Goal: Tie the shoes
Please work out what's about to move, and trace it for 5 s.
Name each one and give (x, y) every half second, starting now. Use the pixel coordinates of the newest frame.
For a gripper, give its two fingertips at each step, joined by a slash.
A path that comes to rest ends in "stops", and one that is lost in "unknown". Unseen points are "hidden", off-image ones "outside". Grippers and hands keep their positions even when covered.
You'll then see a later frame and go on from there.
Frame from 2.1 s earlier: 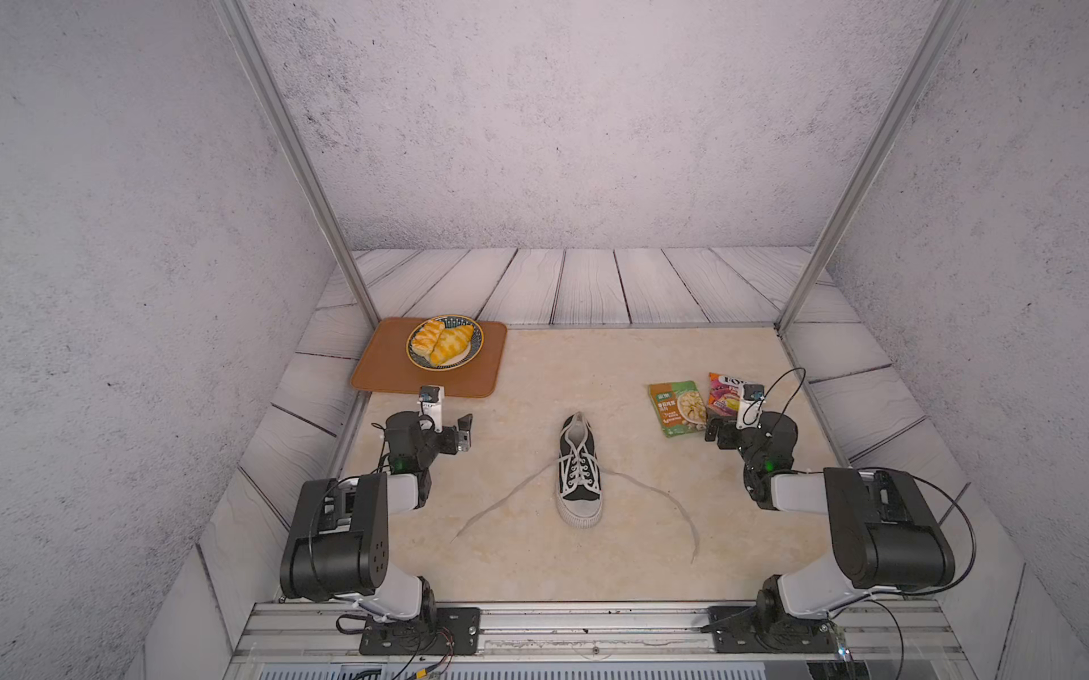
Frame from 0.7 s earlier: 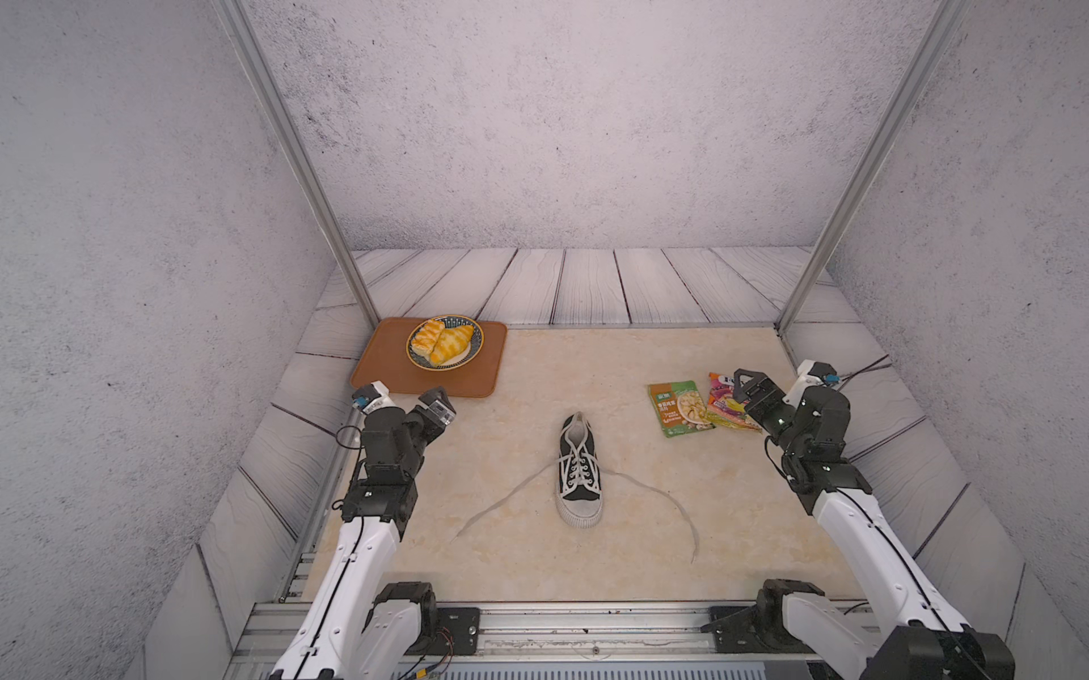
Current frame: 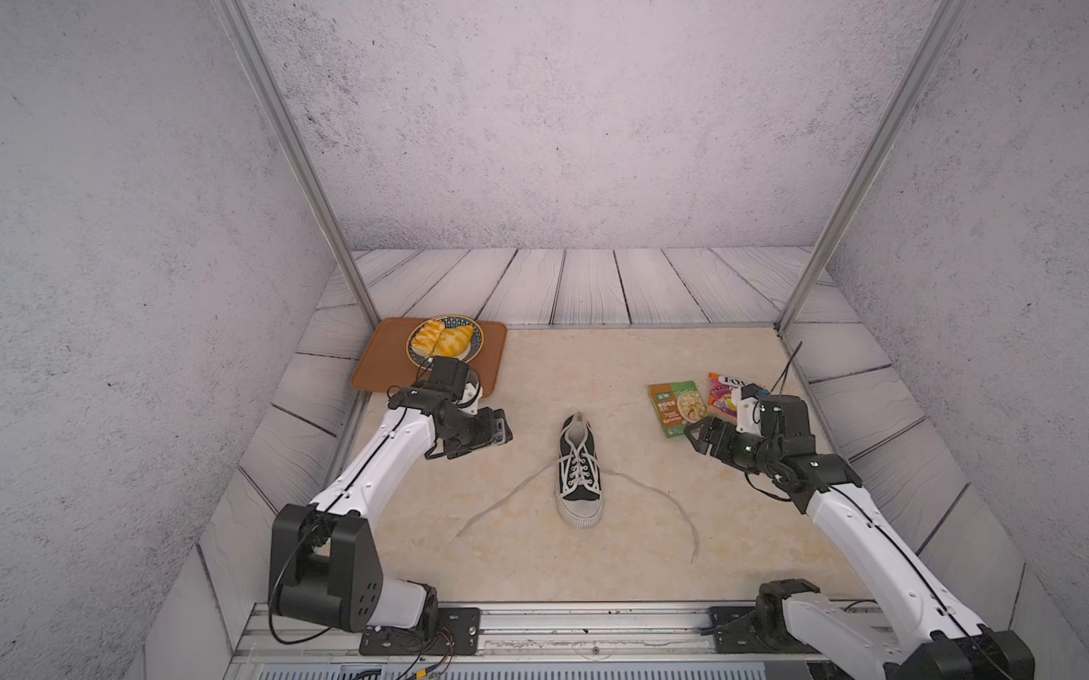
white shoelace: (580, 478) (580, 478) (581, 478) (582, 478) (591, 473) (594, 473) (589, 465) (579, 455) (576, 458) (574, 463) (571, 465)
robot's left gripper: (478, 447)/(511, 437) (488, 487)/(521, 488) (492, 502)/(514, 504) (502, 504)/(503, 504) (533, 459)/(533, 459) (547, 457)/(548, 457) (552, 459)/(553, 459) (554, 473)/(555, 473) (557, 478)/(558, 478) (559, 470)/(560, 470) (548, 469)/(549, 469)
robot's right gripper: (686, 430)/(715, 444) (655, 464)/(686, 469) (654, 466)/(685, 470) (660, 469)/(691, 474) (674, 500)/(701, 505) (680, 512)/(683, 512) (659, 463)/(659, 463) (607, 400)/(607, 400) (547, 423)/(548, 423) (566, 469)/(568, 469) (565, 465)/(580, 464)

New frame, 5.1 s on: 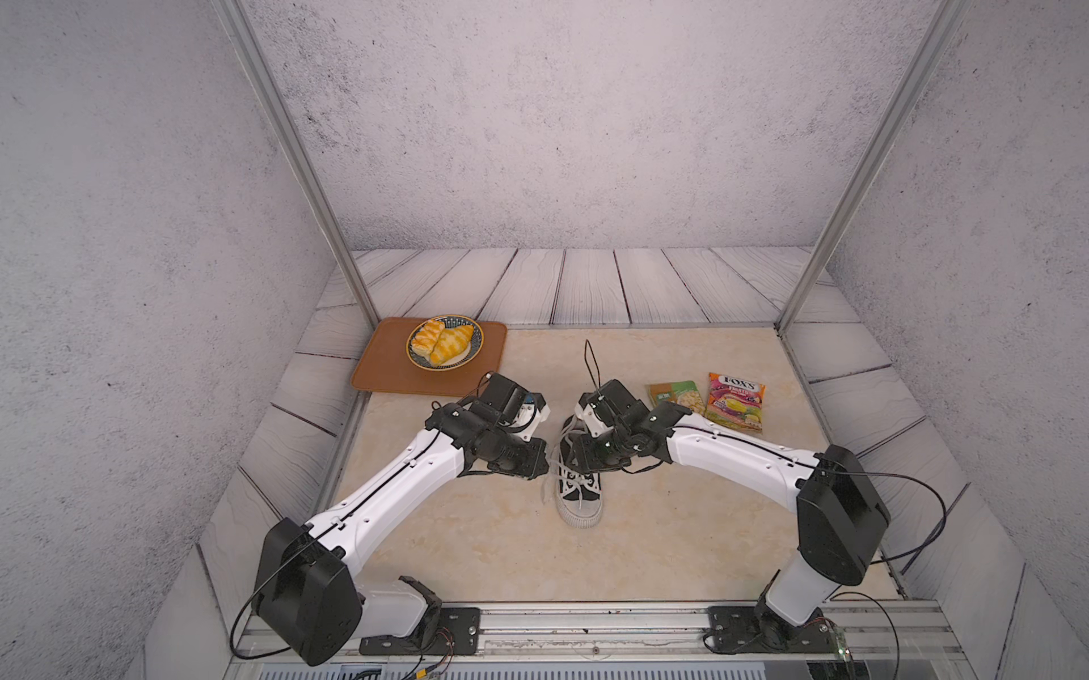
robot's left gripper: (545, 470)/(546, 470) (524, 471)/(525, 471) (513, 472)/(514, 472) (514, 471)/(515, 471) (516, 467)/(517, 467) (513, 468)/(514, 468) (499, 477)/(512, 475) (517, 465)/(537, 465) (549, 465)/(565, 473) (564, 466)/(578, 480) (566, 467)/(580, 482)
robot's right gripper: (568, 465)/(585, 464) (583, 476)/(605, 472) (576, 489)/(594, 484) (570, 493)/(585, 486) (579, 493)/(580, 492) (591, 482)/(591, 482) (595, 489)/(596, 489) (595, 491)/(595, 490) (591, 484)/(592, 484) stops

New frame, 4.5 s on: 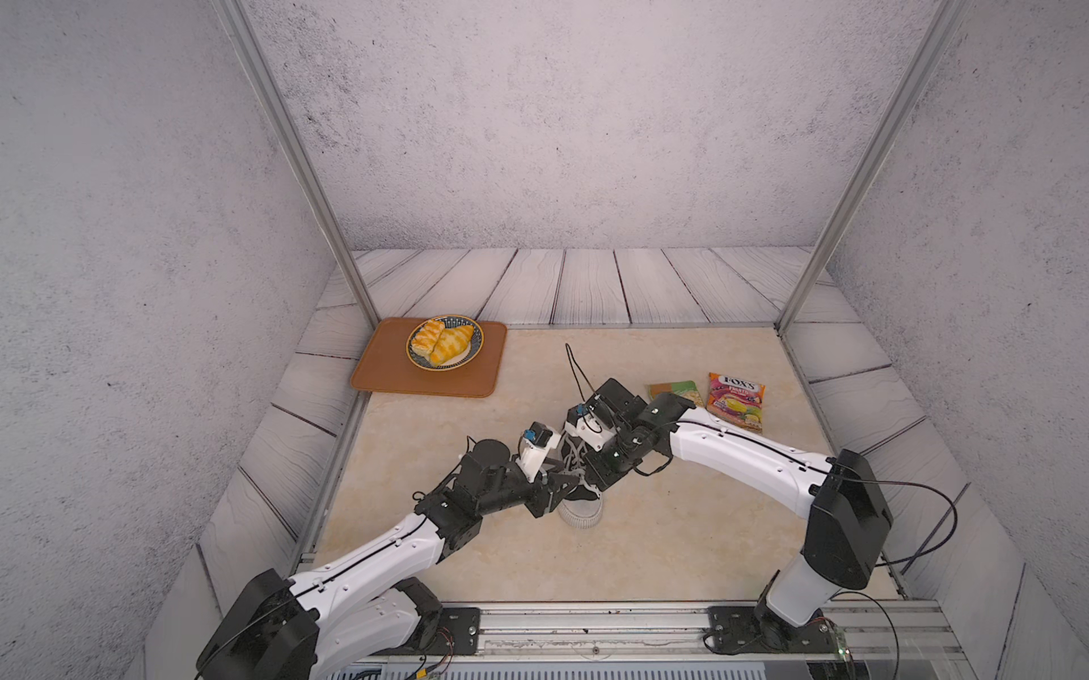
robot's left gripper: (564, 466)/(578, 480) (566, 467)/(580, 482) (577, 468)/(581, 473) (579, 473)/(580, 474) (576, 466)/(577, 466) (551, 459)/(567, 467) (519, 453)/(555, 458) (518, 447)/(554, 452) (525, 452)/(557, 459) (556, 464)/(584, 488) (563, 457)/(588, 488)
robot's right gripper: (588, 480)/(589, 480) (588, 483)/(588, 483) (588, 486)/(589, 485) (588, 485)/(589, 485) (590, 473)/(603, 466) (596, 498)/(609, 491) (600, 529)/(612, 522) (585, 533)/(595, 527) (598, 530)/(598, 529) (605, 500)/(606, 499) (599, 480)/(600, 480)

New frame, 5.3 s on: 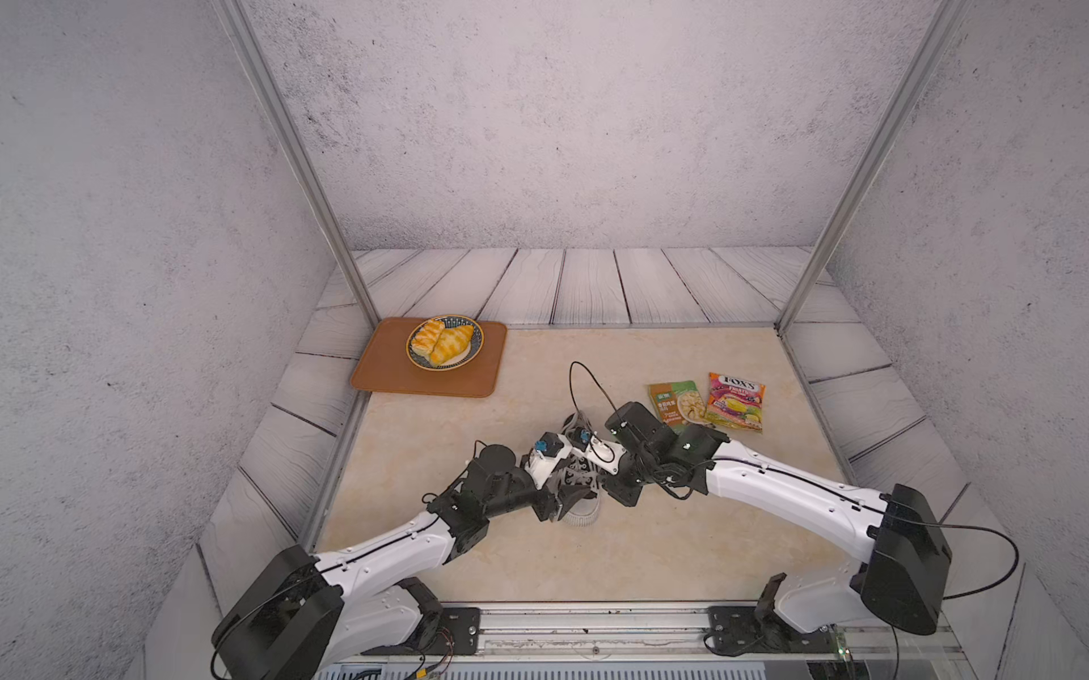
robot's left gripper: (569, 461)/(589, 488) (577, 459)/(591, 480) (568, 452)/(584, 474) (573, 455)/(585, 472) (579, 459)/(588, 476) (587, 466)/(588, 469) (578, 457)/(579, 457) (572, 453)/(573, 454) stops
robot's right gripper: (599, 481)/(600, 480) (602, 478)/(603, 477) (591, 476)/(591, 476) (589, 478)/(589, 477) (590, 477)/(590, 477) (591, 475)/(591, 475) (593, 467)/(602, 455) (594, 444)/(607, 438) (589, 447)/(599, 443) stops

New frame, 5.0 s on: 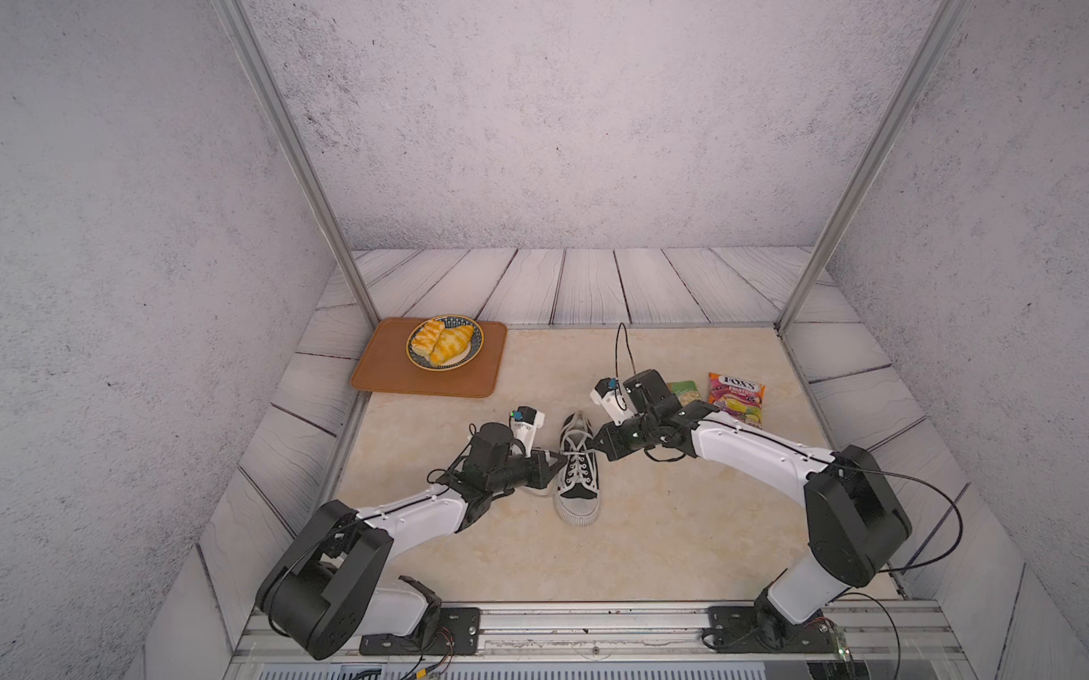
robot's left gripper: (565, 458)/(566, 458) (566, 451)/(567, 451) (576, 451)/(577, 451) (582, 445)/(583, 445) (583, 446)/(583, 446) (584, 445)/(585, 445) (585, 446)/(585, 446) (574, 450)/(585, 451) (536, 463)/(557, 460) (519, 493)/(546, 481) (513, 487)/(546, 473)
robot's right gripper: (592, 446)/(593, 445) (588, 456)/(588, 455) (582, 462)/(584, 461) (580, 466)/(590, 463) (587, 452)/(601, 449) (580, 434)/(595, 438) (582, 437)/(584, 438) (590, 439)/(591, 440) (597, 438)/(598, 439) stops

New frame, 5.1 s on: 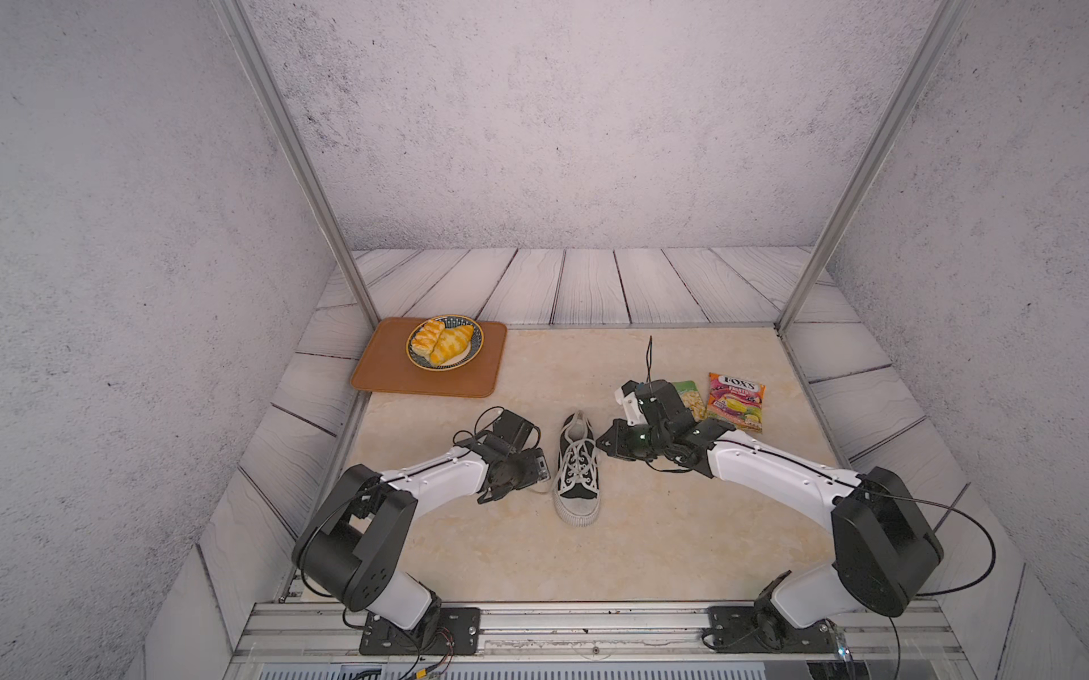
robot's left gripper: (512, 485)/(545, 472) (516, 477)/(530, 473) (519, 474)/(520, 474) (501, 455)/(502, 455) (485, 458)/(486, 457) (484, 462)/(486, 462) (489, 463)/(491, 463) (491, 464)/(492, 464) (492, 464)/(493, 463) (492, 464)/(493, 463) (483, 456)/(484, 455)
robot's right gripper: (598, 443)/(598, 443) (598, 448)/(598, 448) (601, 445)/(602, 445) (610, 444)/(611, 444) (621, 449)/(622, 449) (621, 439)/(621, 439) (615, 438)/(616, 439) (612, 434)/(614, 437) (617, 433)/(619, 435) (620, 434)/(621, 434) (648, 430)/(649, 430)

